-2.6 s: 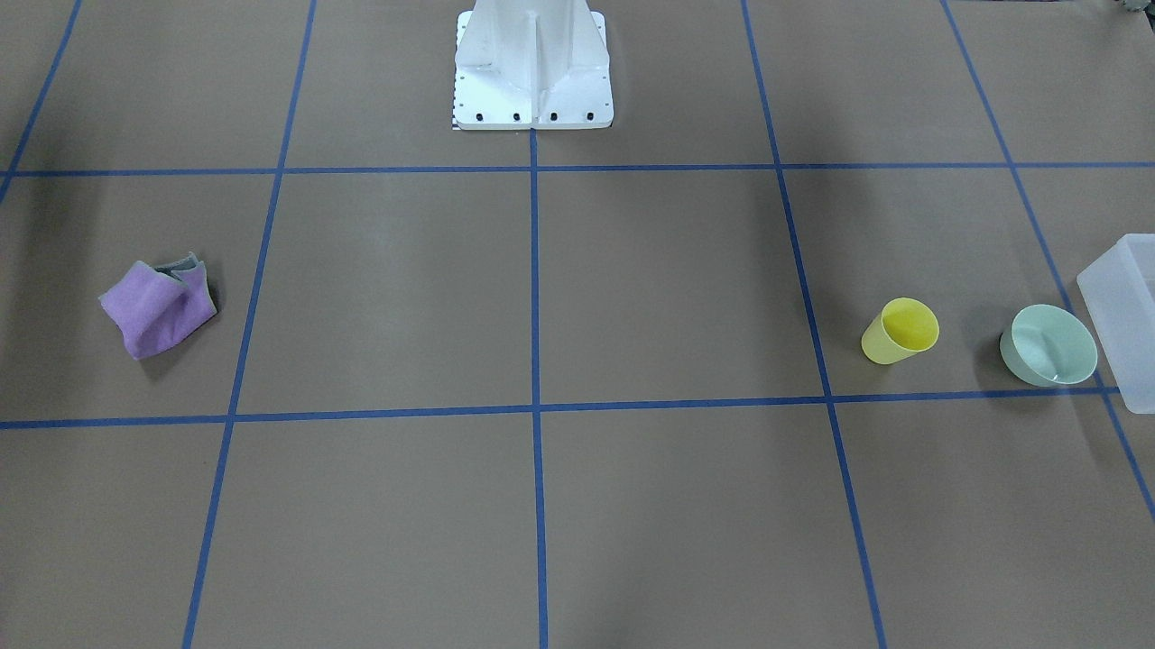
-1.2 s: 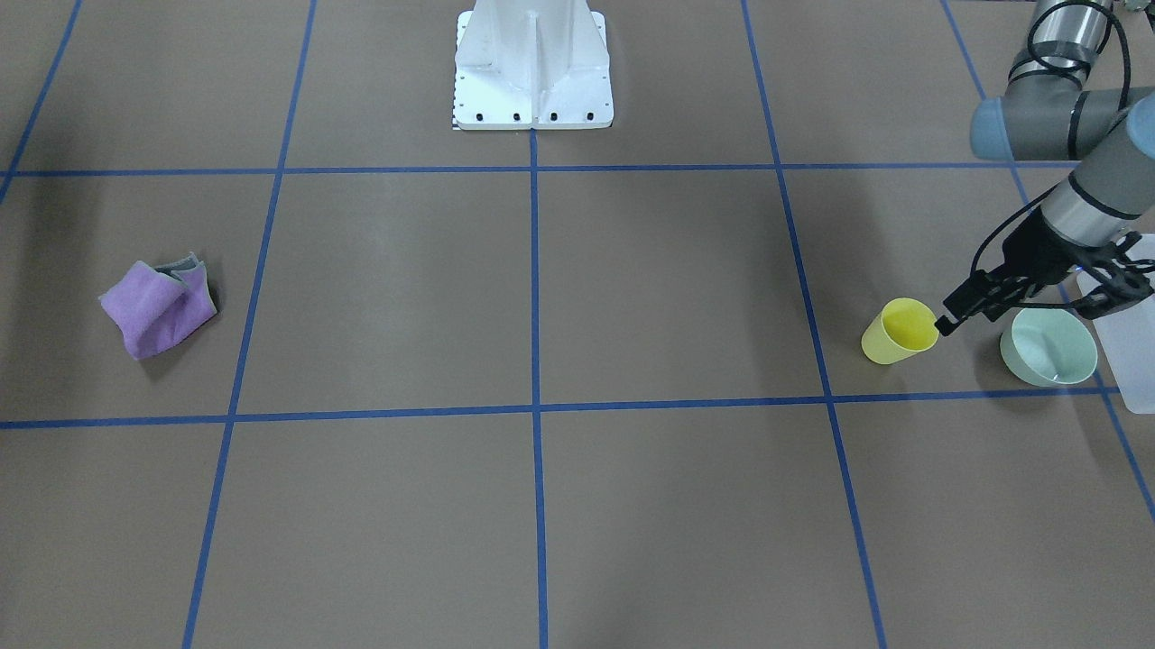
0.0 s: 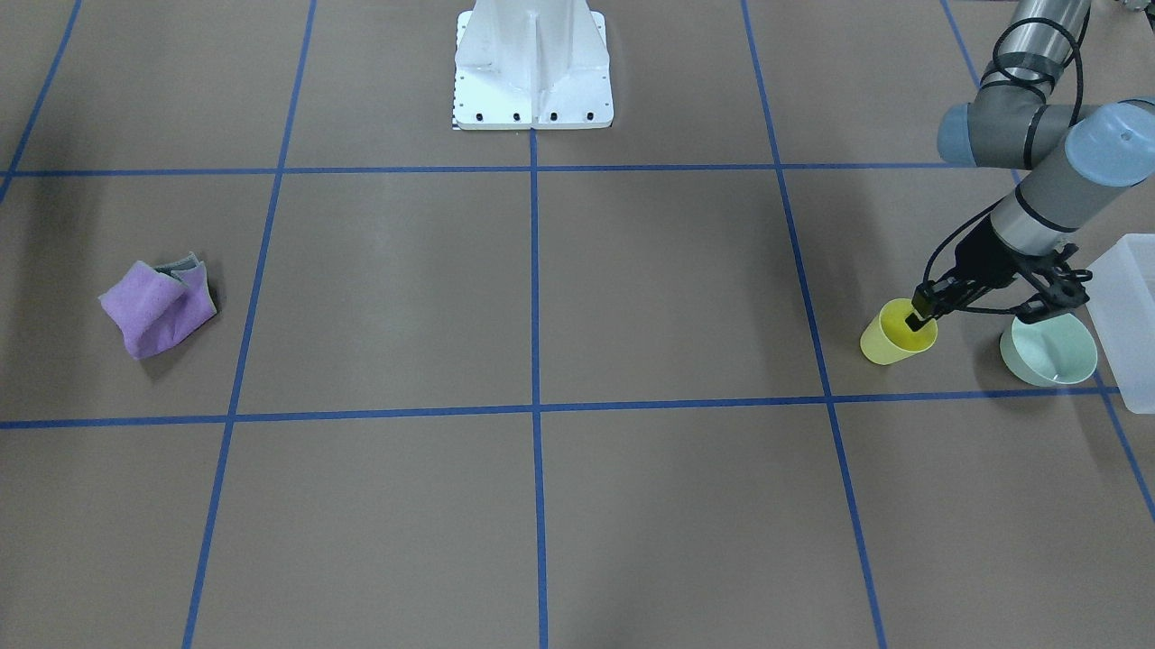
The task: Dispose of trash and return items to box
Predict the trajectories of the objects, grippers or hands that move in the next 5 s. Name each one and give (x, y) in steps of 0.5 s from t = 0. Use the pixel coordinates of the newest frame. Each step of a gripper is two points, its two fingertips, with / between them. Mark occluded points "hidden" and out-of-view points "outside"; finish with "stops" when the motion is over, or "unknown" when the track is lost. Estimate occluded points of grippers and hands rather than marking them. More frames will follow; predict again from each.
yellow cup: (899, 332) (933, 300) (1045, 282) (1132, 270) hidden hidden hidden hidden hidden hidden hidden
right gripper: (910, 323)/(917, 328) (949, 291)/(958, 298) outside outside outside outside outside outside outside outside outside

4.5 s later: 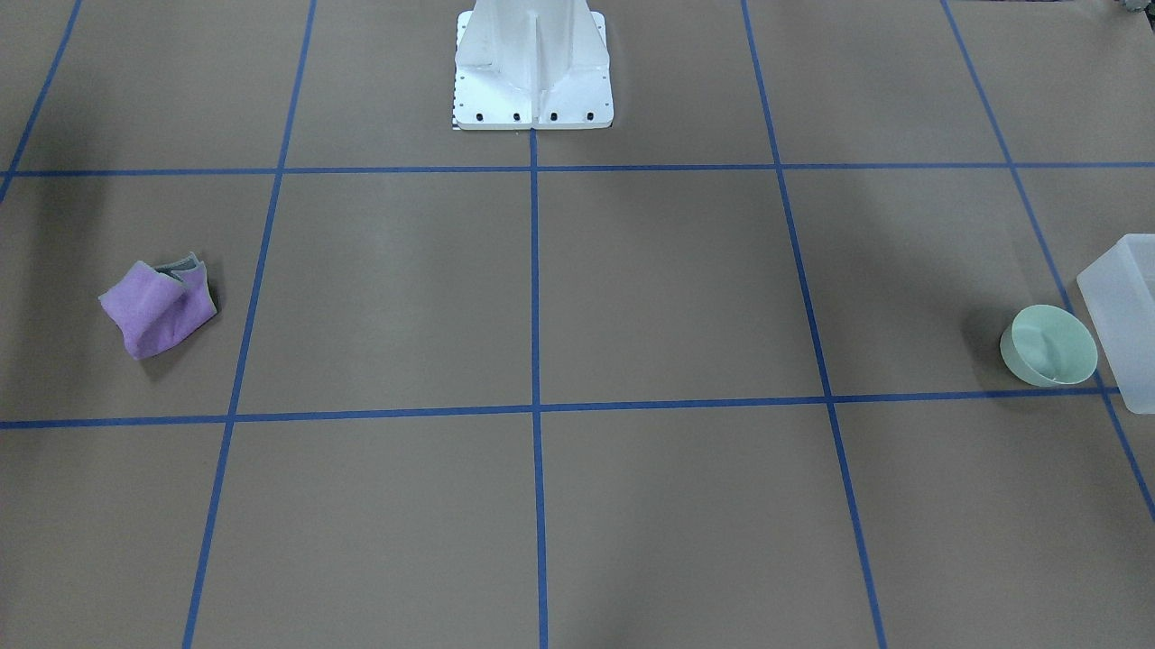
mint green bowl: (1049, 344) (1049, 344) (1049, 344) (1049, 344) (1049, 344) (1047, 345) (1034, 348) (1025, 345) (1021, 339) hidden hidden
right gripper: outside outside outside (1132, 343)/(1141, 352) (1089, 339)/(1097, 347) (1050, 335)/(1058, 342) (1050, 333)/(1059, 340) (1047, 327)/(1056, 334) (1043, 319)/(1052, 326) outside outside

